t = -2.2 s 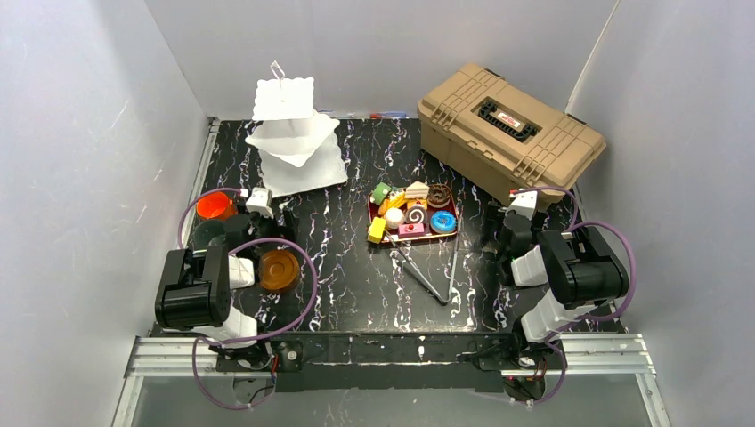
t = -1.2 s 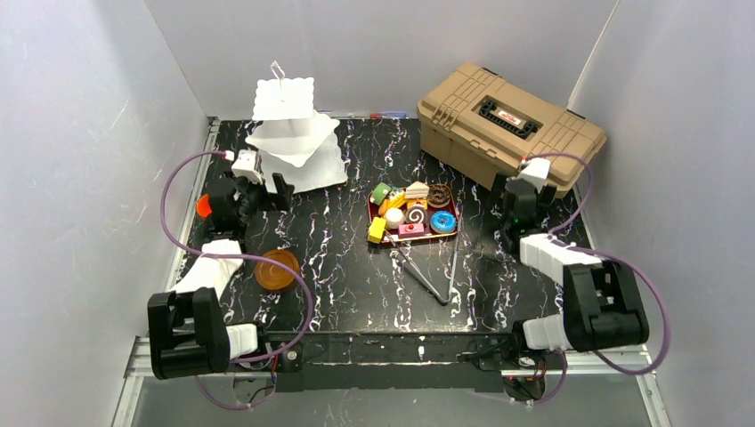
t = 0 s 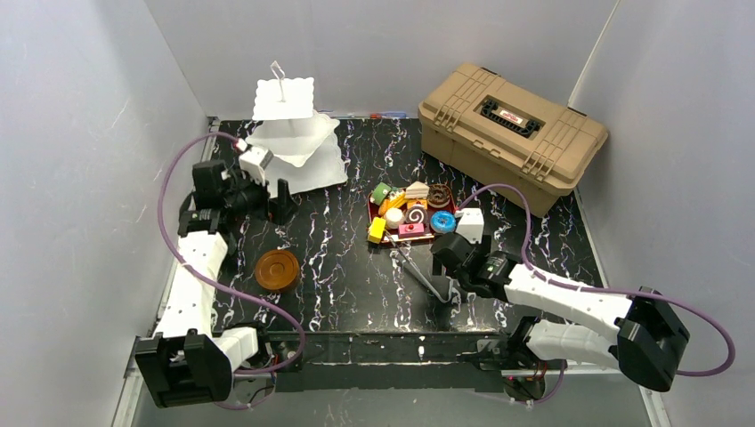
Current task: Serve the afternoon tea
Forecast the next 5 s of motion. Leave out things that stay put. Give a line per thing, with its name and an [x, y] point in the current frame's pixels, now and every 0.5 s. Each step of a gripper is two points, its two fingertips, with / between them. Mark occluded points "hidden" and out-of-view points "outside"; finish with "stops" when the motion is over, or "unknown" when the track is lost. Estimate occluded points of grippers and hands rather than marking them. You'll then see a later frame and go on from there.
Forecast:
white three-tier cake stand: [296, 142] [296, 142] [296, 142] [297, 142] [303, 146] [321, 166] [312, 178] [304, 187] [303, 187] [302, 189] [308, 191]
red tray of toy pastries: [413, 215] [413, 215] [413, 215] [413, 215] [413, 215] [413, 215] [413, 215] [413, 215] [413, 215] [418, 214] [431, 212]
yellow toy cake: [376, 230] [376, 230] [376, 230] [376, 230] [376, 230] [376, 230] [376, 230] [376, 231] [375, 232] [382, 230] [395, 226]
robot's left gripper: [270, 194]/[299, 206] [258, 97]/[292, 99] [277, 89]/[302, 89] [280, 76]/[294, 77] [291, 89]/[293, 89] [313, 108]/[315, 109] [304, 120]/[306, 121] [299, 127]/[301, 128] [291, 128]/[293, 129] [293, 132]/[295, 132] [298, 134]/[301, 134]
robot's right gripper: [440, 259]/[470, 259] [442, 258]/[471, 259] [439, 253]/[469, 254] [438, 251]/[468, 251] [439, 249]/[468, 249] [432, 245]/[461, 244] [405, 235]/[432, 230] [361, 223]/[370, 219] [354, 222]/[361, 219] [360, 217]/[366, 214] [378, 210]/[384, 208]

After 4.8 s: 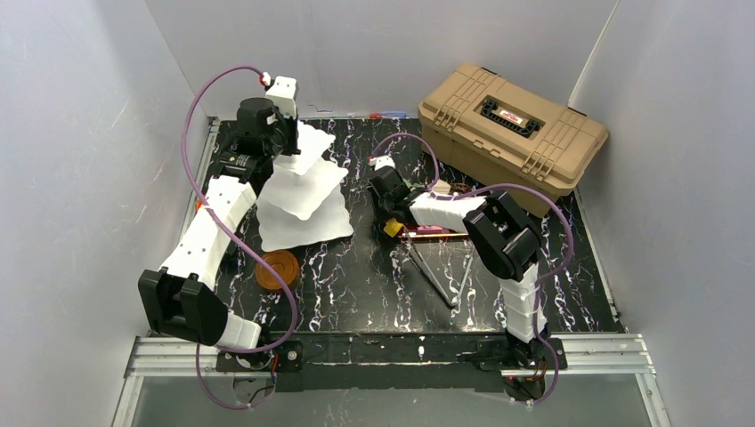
white three-tier cake stand: [303, 190] [316, 193] [324, 196] stops
metal serving tongs: [442, 272] [446, 271] [446, 271] [446, 271] [446, 271] [446, 271] [446, 271] [446, 235] [412, 238] [408, 246] [411, 244]
robot's left gripper: [296, 133]/[299, 133] [307, 138]/[309, 138] [317, 142]/[319, 142] [321, 138]/[323, 139] [323, 139]/[326, 140] [304, 138]/[337, 152] [288, 152]/[324, 170] [309, 187]/[327, 233] [357, 239]/[347, 268] [393, 249]/[379, 261] [397, 240]/[392, 245]
robot's right gripper: [376, 211]/[382, 209] [370, 202]/[386, 197] [387, 190]/[412, 185] [414, 206]/[441, 203] [421, 211]/[448, 209] [427, 242]/[457, 239] [431, 273]/[444, 270] [429, 257]/[429, 257] [400, 244]/[400, 244] [394, 261]/[394, 261] [394, 262]/[394, 262]

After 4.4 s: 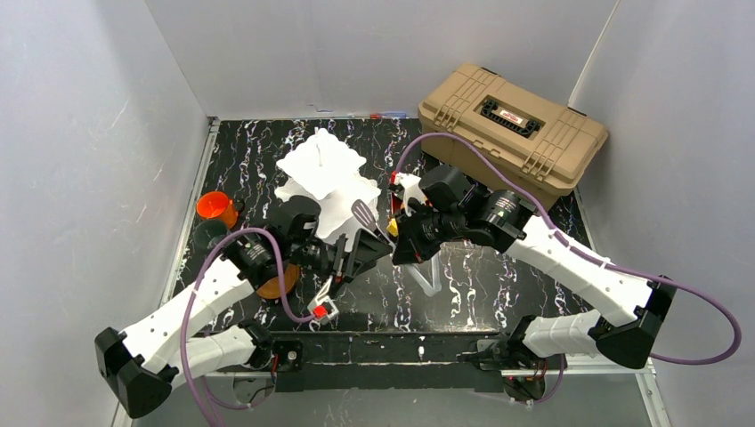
robot's left gripper: [391, 250]/[377, 264] [398, 239]/[391, 245] [399, 240]/[395, 243] [406, 233]/[404, 236] [406, 231]/[404, 235] [406, 230]/[404, 235] [406, 229]/[405, 230] [404, 232]/[404, 233] [409, 228]/[409, 229] [400, 257]/[401, 257] [403, 250]/[403, 251]
robot's right gripper: [394, 260]/[394, 260] [394, 263]/[394, 263] [386, 264]/[408, 246] [432, 256]/[460, 244] [431, 263]/[458, 253] [421, 264]/[447, 253] [412, 260]/[438, 250] [430, 254]/[456, 243] [438, 253]/[465, 245] [409, 257]/[421, 246] [407, 265]/[407, 265]

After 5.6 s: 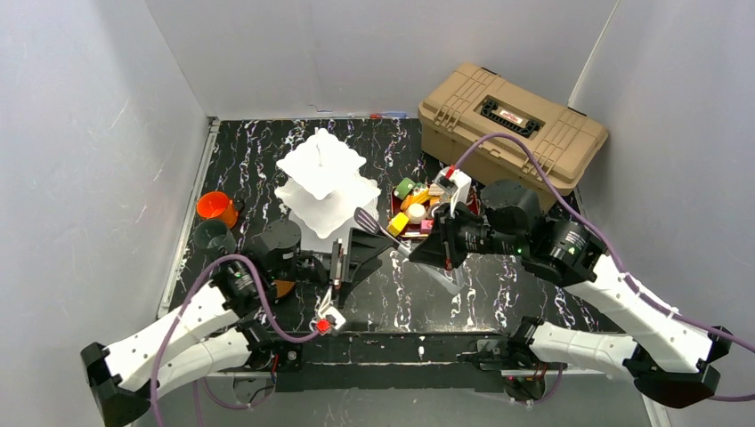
metal serving tongs: [415, 251] [414, 245] [420, 242] [424, 240] [426, 239] [427, 243] [428, 247] [427, 244] [423, 238] [416, 233] [410, 233]
robot's left gripper: [393, 243]/[384, 264] [395, 238]/[378, 279] [400, 243]/[389, 269] [396, 254]/[396, 256] [393, 254]/[392, 256] [390, 256]/[390, 258] [385, 258]/[385, 260] [390, 257]/[389, 259] [387, 258]/[386, 260] stops
robot's right gripper: [409, 256]/[409, 256] [416, 262]/[416, 262] [417, 267]/[417, 267] [409, 273]/[425, 253] [440, 250]/[470, 228] [435, 260]/[461, 233] [431, 277]/[454, 248] [434, 289]/[454, 258] [427, 274]/[448, 242] [419, 268]/[439, 235] [414, 266]/[434, 233]

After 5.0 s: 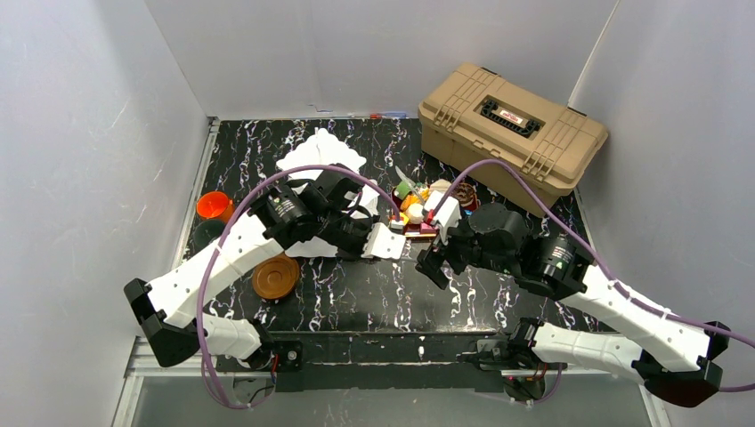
metal serving tongs: [410, 232] [408, 242] [409, 248] [412, 240] [412, 243] [413, 255] [413, 260] [414, 257] [420, 254] [418, 249] [415, 242]
robot's left gripper: [383, 259]/[382, 260] [382, 259]/[381, 260] [387, 256]/[386, 258] [391, 245]/[389, 249] [395, 264]/[395, 267] [397, 274]/[396, 276] [398, 270]/[398, 273] [406, 246]/[399, 275] [401, 222]/[397, 262] [379, 205]/[384, 241] [362, 199]/[371, 233]
robot's right gripper: [415, 266]/[434, 233] [413, 276]/[422, 253] [416, 280]/[428, 259] [414, 273]/[427, 259] [417, 266]/[440, 236] [415, 281]/[430, 247] [415, 280]/[422, 260] [416, 274]/[426, 258] [431, 271]/[445, 259] [428, 266]/[443, 254] [413, 257]/[428, 248]

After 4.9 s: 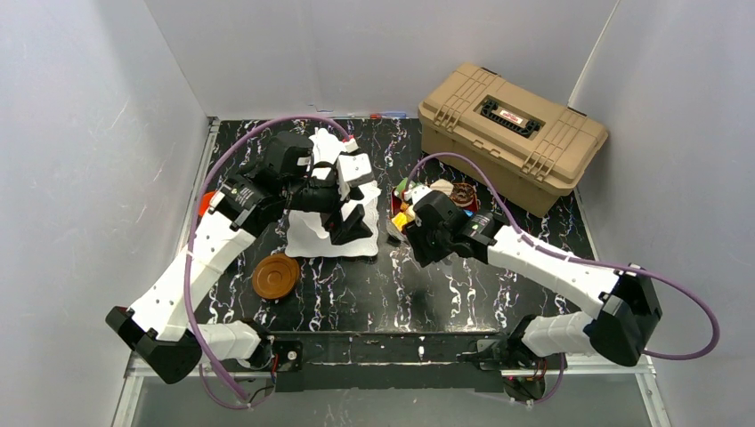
metal serving tongs: [416, 243] [412, 241] [413, 242] hidden hidden hidden hidden hidden [429, 270] [428, 268] [427, 264]
robot's left gripper: [365, 199]/[373, 233] [361, 199]/[370, 234] [358, 197]/[368, 230] [300, 162]/[323, 181] [253, 153]/[281, 160] [246, 147]/[274, 154] [247, 148]/[273, 153] [247, 150]/[274, 156] stops
robot's right gripper: [416, 257]/[431, 248] [411, 256]/[426, 246] [412, 250]/[427, 240] [410, 254]/[424, 244] [413, 259]/[427, 247] [414, 259]/[428, 247] [419, 256]/[434, 246] [422, 264]/[438, 256] [423, 275]/[440, 268] [422, 271]/[438, 264] [420, 266]/[437, 260]

